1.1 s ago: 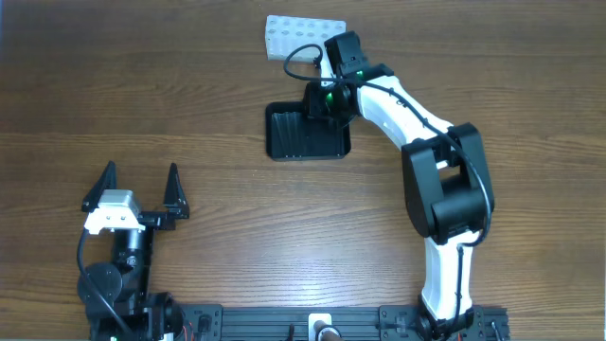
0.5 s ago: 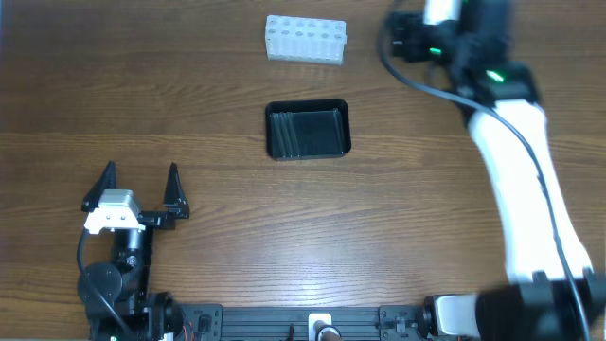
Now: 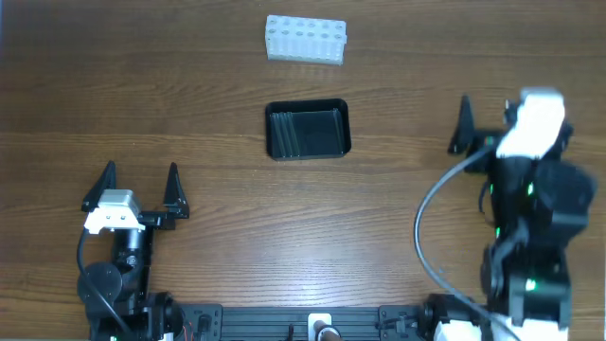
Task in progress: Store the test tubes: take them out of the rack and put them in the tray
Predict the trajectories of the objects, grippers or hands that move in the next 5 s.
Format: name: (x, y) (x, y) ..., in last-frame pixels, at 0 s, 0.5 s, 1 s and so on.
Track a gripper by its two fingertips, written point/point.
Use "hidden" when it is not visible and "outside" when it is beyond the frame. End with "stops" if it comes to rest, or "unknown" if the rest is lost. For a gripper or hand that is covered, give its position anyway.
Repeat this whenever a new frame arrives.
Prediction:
right gripper: (465, 95)/(540, 102) (453, 117)/(522, 125) (441, 139)/(505, 147) (432, 158)/(491, 166) (433, 164)/(492, 173) (433, 167)/(492, 177) (431, 167)/(489, 177) stops

